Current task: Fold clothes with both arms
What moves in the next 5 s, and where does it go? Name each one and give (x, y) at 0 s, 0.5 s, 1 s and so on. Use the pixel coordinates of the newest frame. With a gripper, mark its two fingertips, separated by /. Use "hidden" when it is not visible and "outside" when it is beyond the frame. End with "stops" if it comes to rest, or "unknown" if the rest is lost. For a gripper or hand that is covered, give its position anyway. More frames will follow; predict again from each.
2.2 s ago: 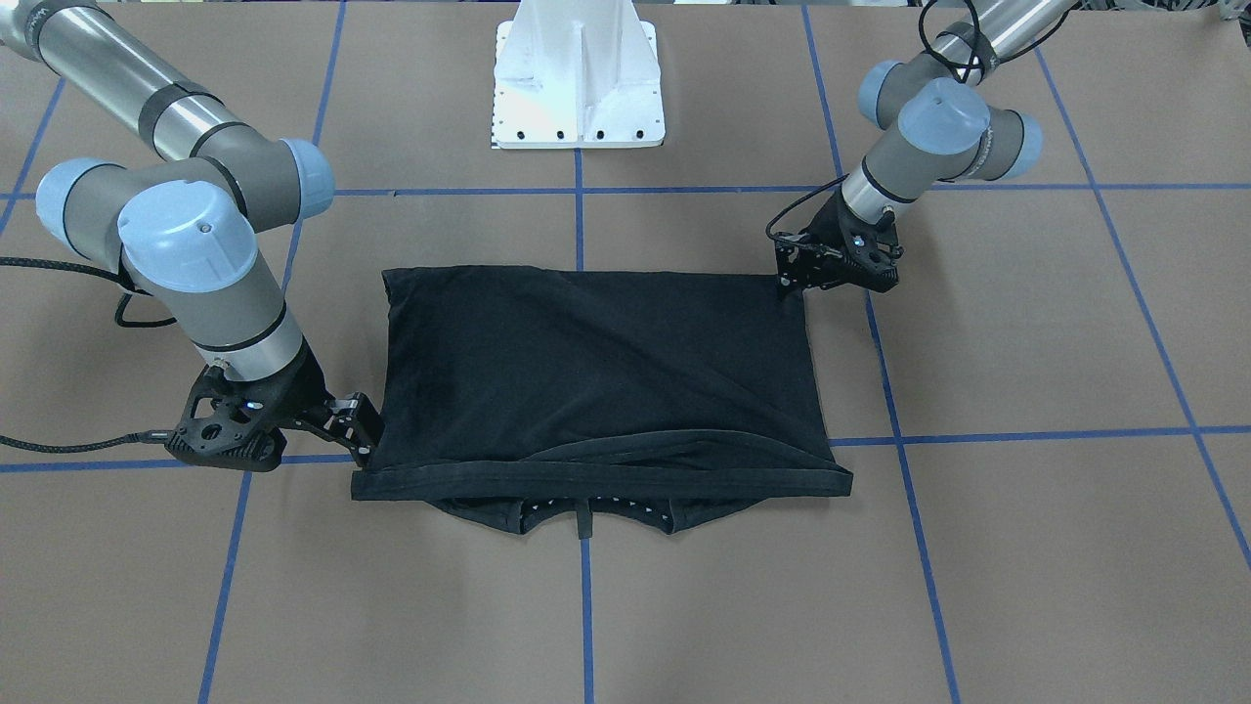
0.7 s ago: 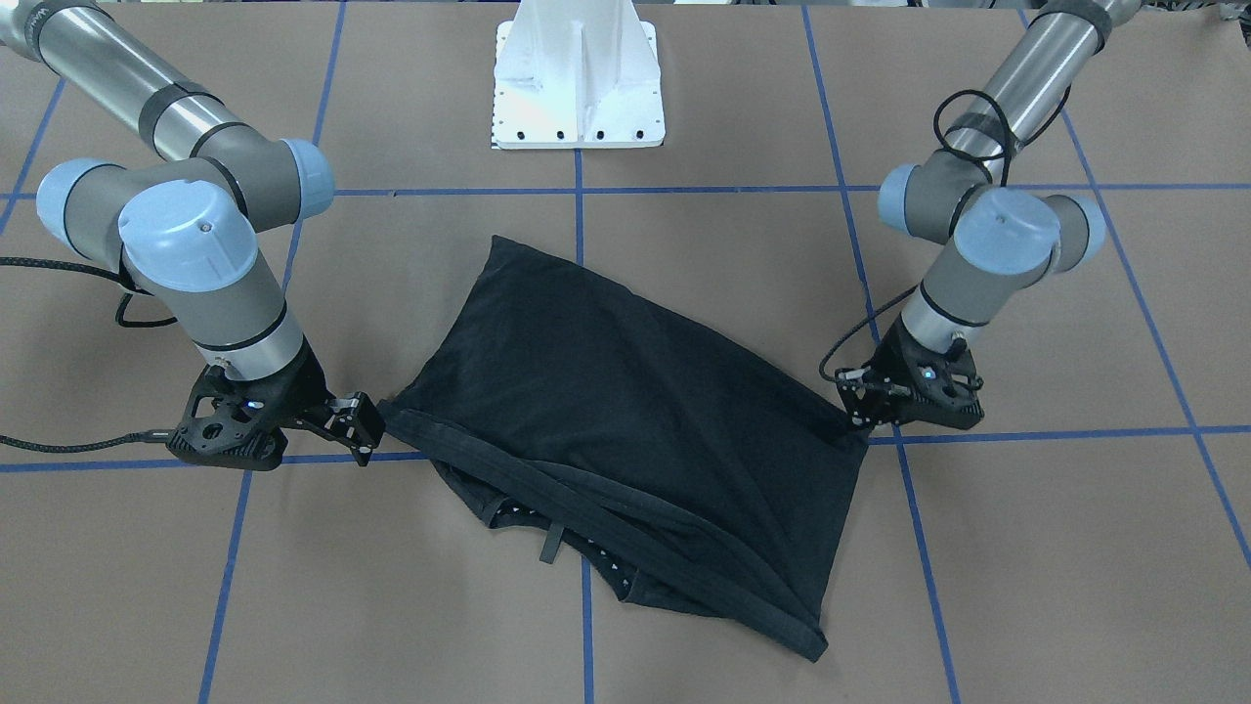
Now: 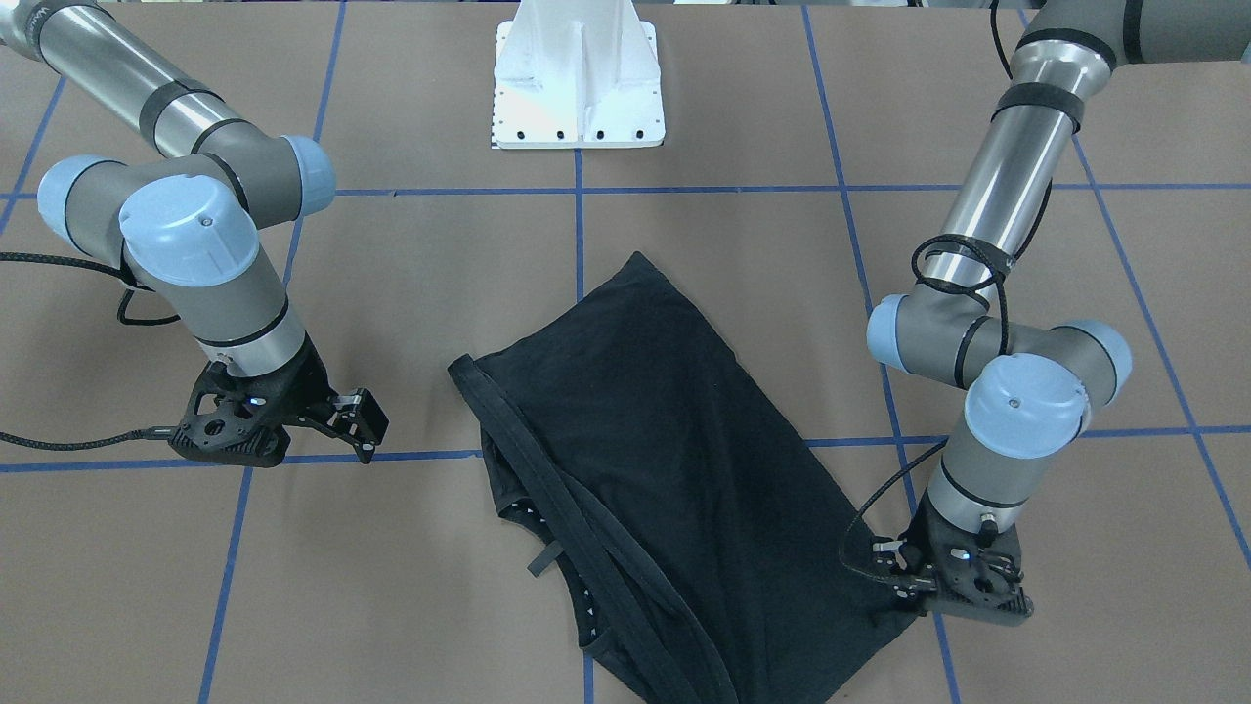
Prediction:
black T-shirt: (674, 499) (675, 499) (676, 499) (676, 499) (676, 499) (677, 499) (677, 499) (678, 499) (667, 473) (652, 442) (630, 419)
robot's left gripper: (914, 604)/(906, 602) (1022, 593)/(970, 577) (1076, 552)/(997, 524) stops
robot's right gripper: (368, 456)/(290, 449) (401, 446)/(324, 442) (497, 469)/(422, 466) (522, 488)/(455, 487) (521, 489)/(471, 489) (528, 487)/(482, 487) (535, 486)/(491, 487) (518, 489)/(507, 489) (519, 457)/(517, 458) (531, 324)/(529, 324) (514, 280)/(512, 280)

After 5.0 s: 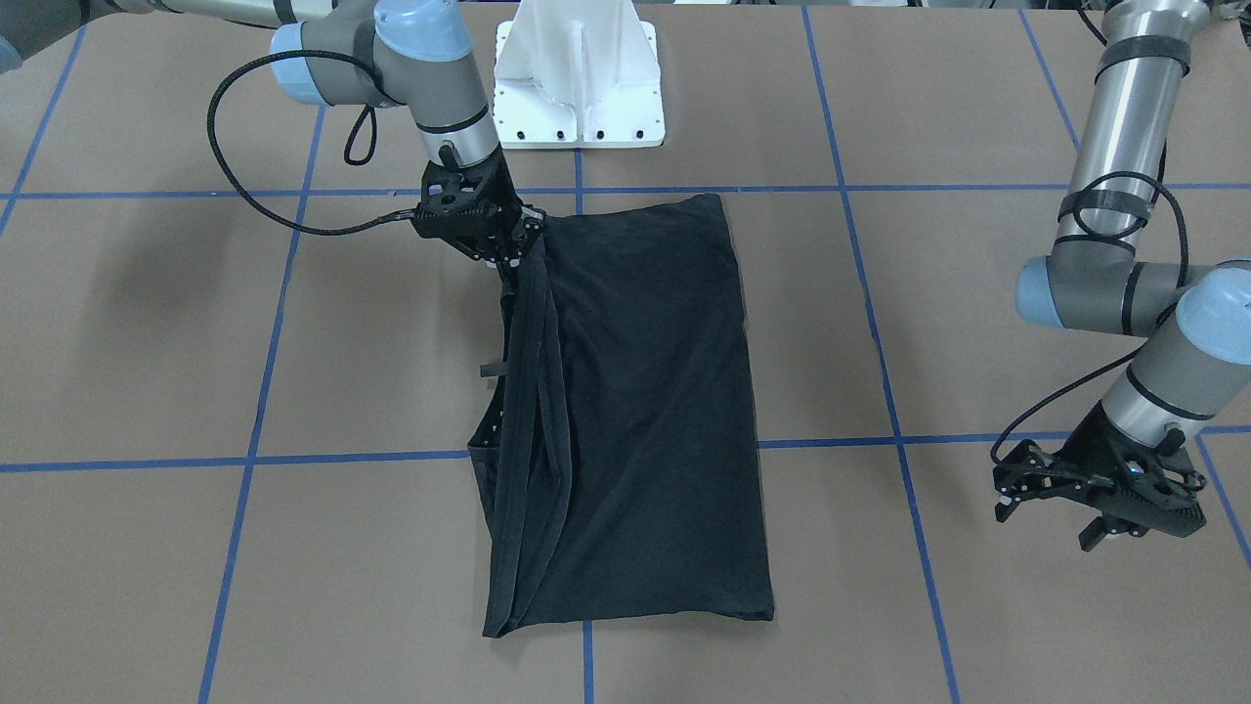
black T-shirt: (628, 417) (625, 417) (625, 417) (625, 417) (625, 417) (624, 417) (610, 418) (595, 420) stops
robot's right gripper: (512, 280)/(510, 280) (522, 288)/(479, 291) (569, 310)/(500, 309) (587, 350)/(517, 349) (563, 379)/(497, 381) (544, 378)/(479, 380) (482, 376)/(415, 380) (448, 372)/(378, 378) (445, 352)/(371, 363) (429, 320)/(354, 333) (509, 297)/(439, 300)

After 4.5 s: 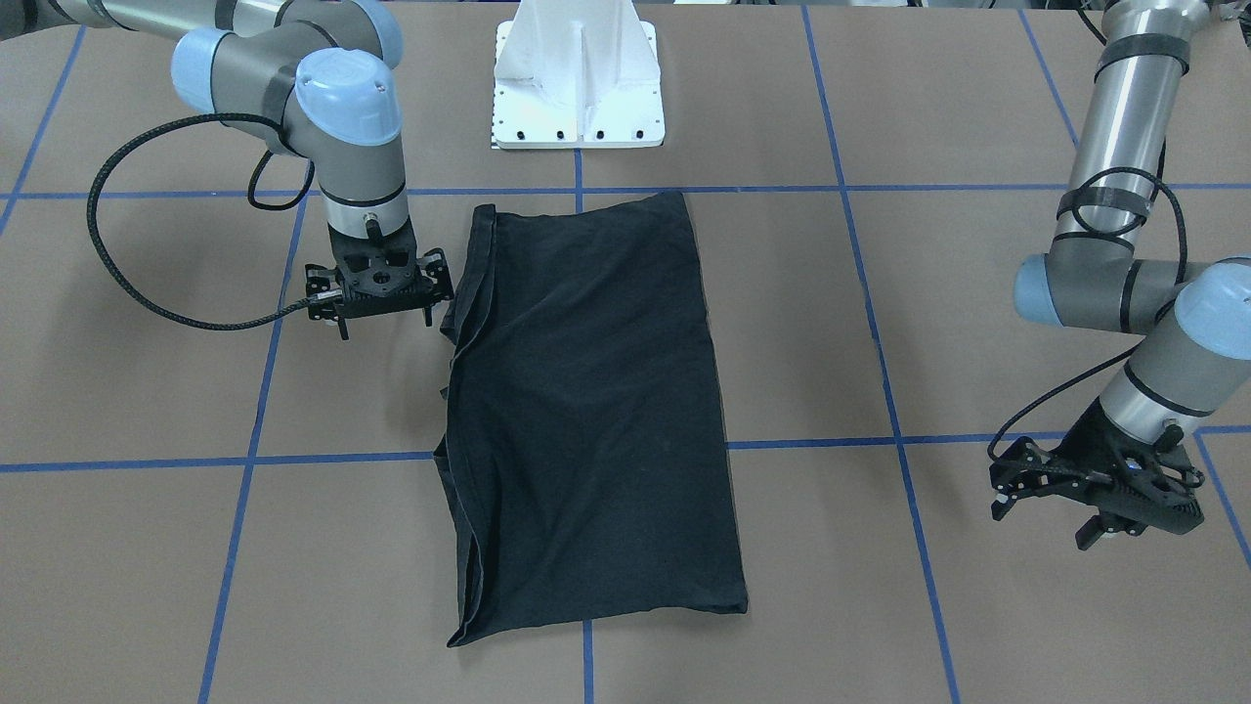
robot's left gripper: (1076, 543)/(997, 515) (1077, 543)/(999, 515) (1076, 542)/(998, 514) (1076, 542)/(997, 515) (1076, 543)/(998, 515) (1076, 543)/(997, 515) (1075, 543)/(997, 515) (1076, 543)/(997, 515) (1074, 543)/(996, 515) (1061, 539)/(983, 510) (1053, 533)/(974, 501)
robot's right gripper: (426, 322)/(351, 335) (505, 297)/(435, 300) (507, 301)/(442, 294) (496, 299)/(432, 290) (478, 297)/(414, 287) (454, 292)/(390, 281) (423, 282)/(358, 271) (443, 286)/(375, 279) (483, 355)/(408, 354) (491, 438)/(413, 440) (469, 490)/(390, 491)

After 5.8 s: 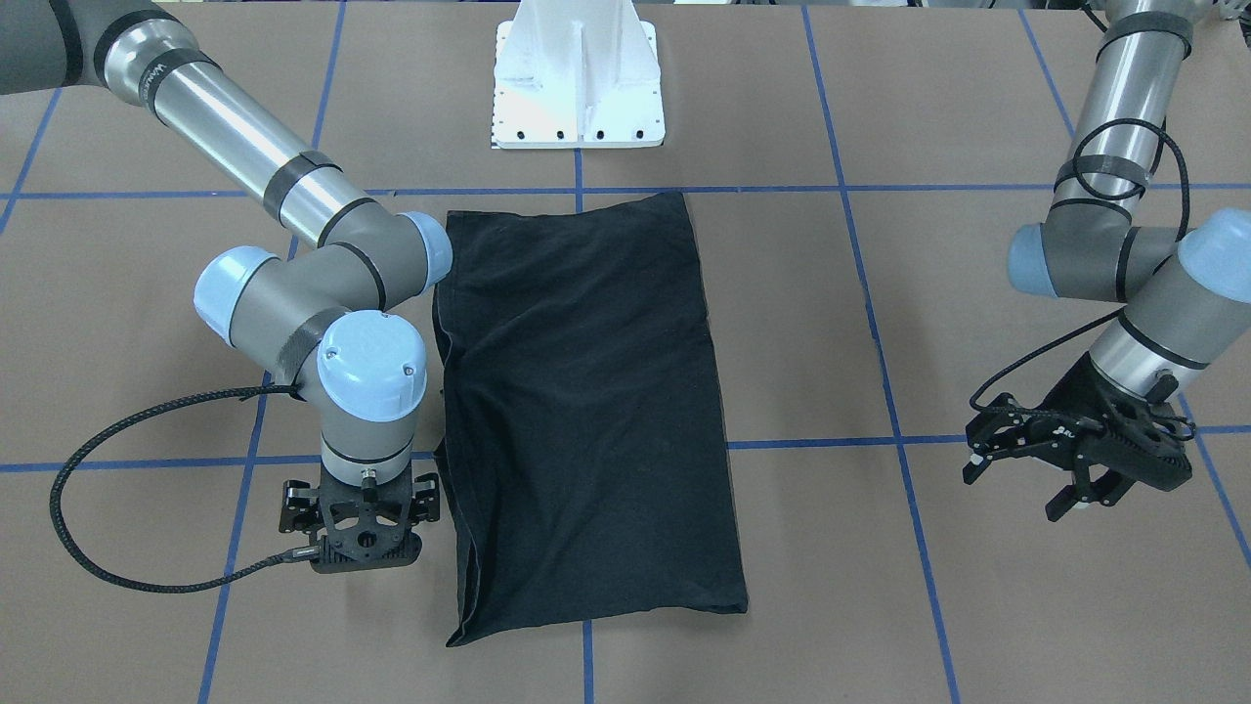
robot's left gripper: (1045, 514)/(968, 480) (1016, 457)/(947, 431) (905, 334)/(850, 317) (782, 253)/(736, 243) (715, 224)/(671, 223) (695, 210)/(649, 213) (686, 210)/(649, 212) (670, 218)/(666, 218) (679, 220)/(662, 221) (671, 220)/(669, 220) (669, 218)/(668, 218)
robot's right gripper: (404, 530)/(320, 537) (426, 483)/(343, 488) (447, 345)/(371, 347) (467, 252)/(397, 251) (487, 235)/(419, 237) (490, 233)/(421, 235) (491, 230)/(423, 233) (491, 228)/(423, 232) (490, 229)/(422, 232) (489, 232)/(421, 235) (490, 256)/(423, 257)

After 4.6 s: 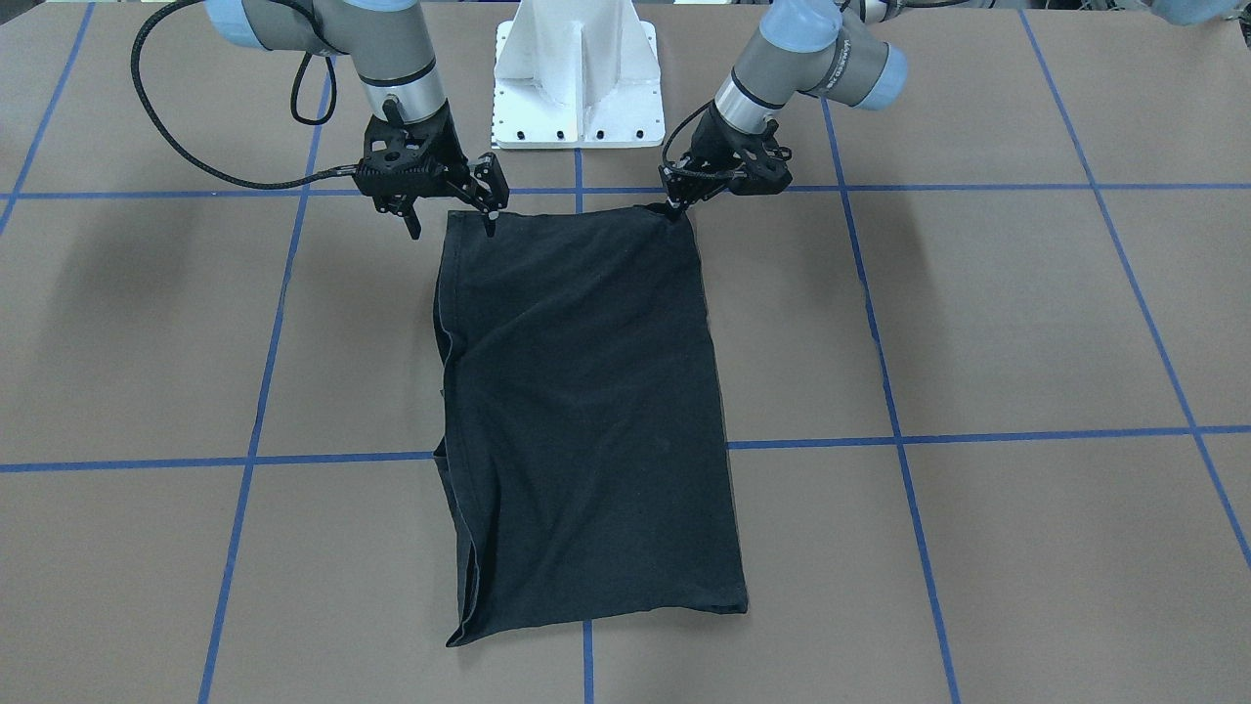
black T-shirt: (584, 417) (584, 417) (584, 417) (584, 417) (584, 417) (585, 417) (586, 418) (587, 418) (588, 417) (586, 404) (578, 366)
robot's left gripper: (670, 220)/(669, 220) (669, 217)/(667, 217) (668, 215)/(667, 216) (668, 215)/(667, 215) (668, 215)/(667, 215) (668, 215)/(667, 215) (668, 214)/(667, 215) (667, 214)/(666, 214) (665, 210)/(664, 210) (667, 181)/(666, 181) (687, 120)/(687, 120)
robot's right gripper: (489, 234)/(421, 237) (491, 266)/(424, 267) (484, 293)/(419, 292) (482, 305)/(423, 303) (481, 307)/(429, 306) (481, 304)/(435, 302) (480, 304)/(439, 303) (463, 305)/(459, 304) (466, 299)/(463, 299) (470, 269)/(467, 269) (476, 188)/(474, 188)

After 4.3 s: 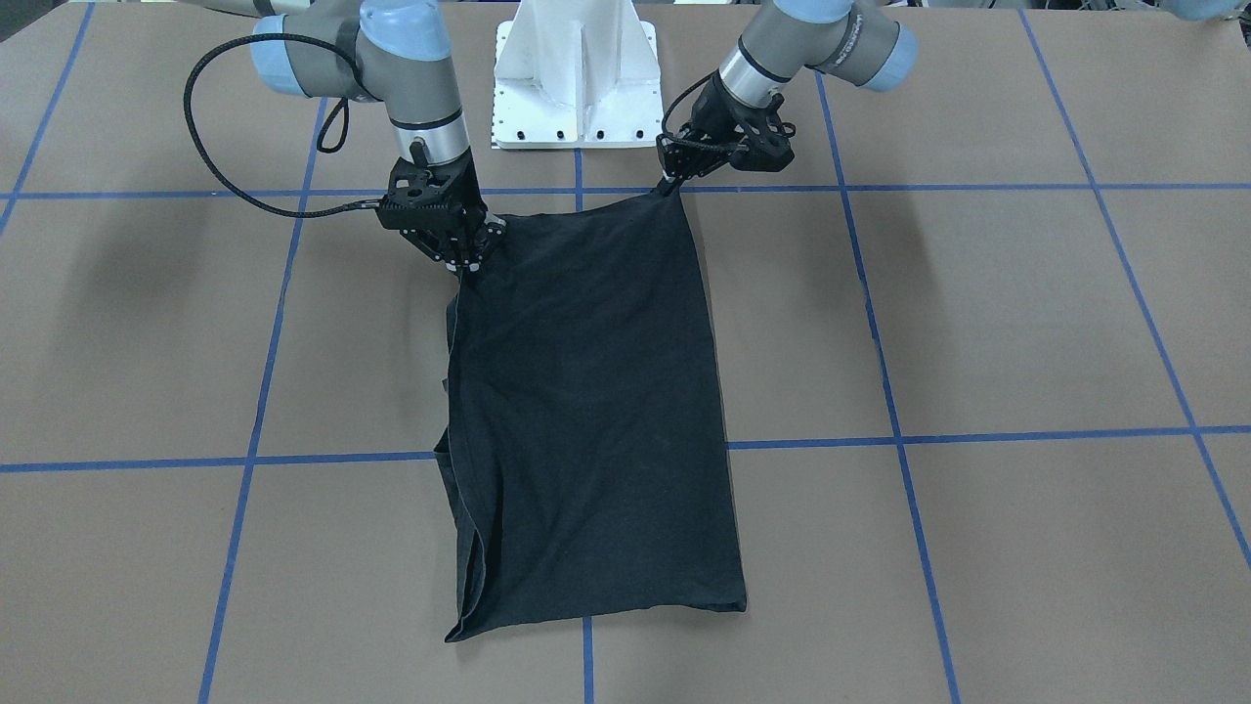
black T-shirt: (588, 417) (581, 379) (573, 341) (568, 327) (567, 350) (567, 375) (565, 396) (563, 415) (562, 423) stops
robot's left gripper: (664, 195)/(663, 195) (682, 146)/(680, 146) (687, 113)/(685, 112) (677, 185)/(676, 185) (681, 242)/(679, 242) (693, 312)/(691, 312) (697, 382)/(695, 382) (689, 437)/(687, 437) (677, 485)/(674, 486) (761, 481)/(694, 489) (852, 421)/(781, 413)
robot's right gripper: (470, 285)/(468, 285) (473, 216)/(471, 216) (479, 171)/(476, 171) (477, 206)/(474, 206) (468, 249)/(465, 249) (458, 295)/(455, 294) (460, 353)/(457, 353) (472, 408)/(469, 407) (462, 450)/(459, 450) (465, 467)/(418, 460) (535, 390)/(455, 388)

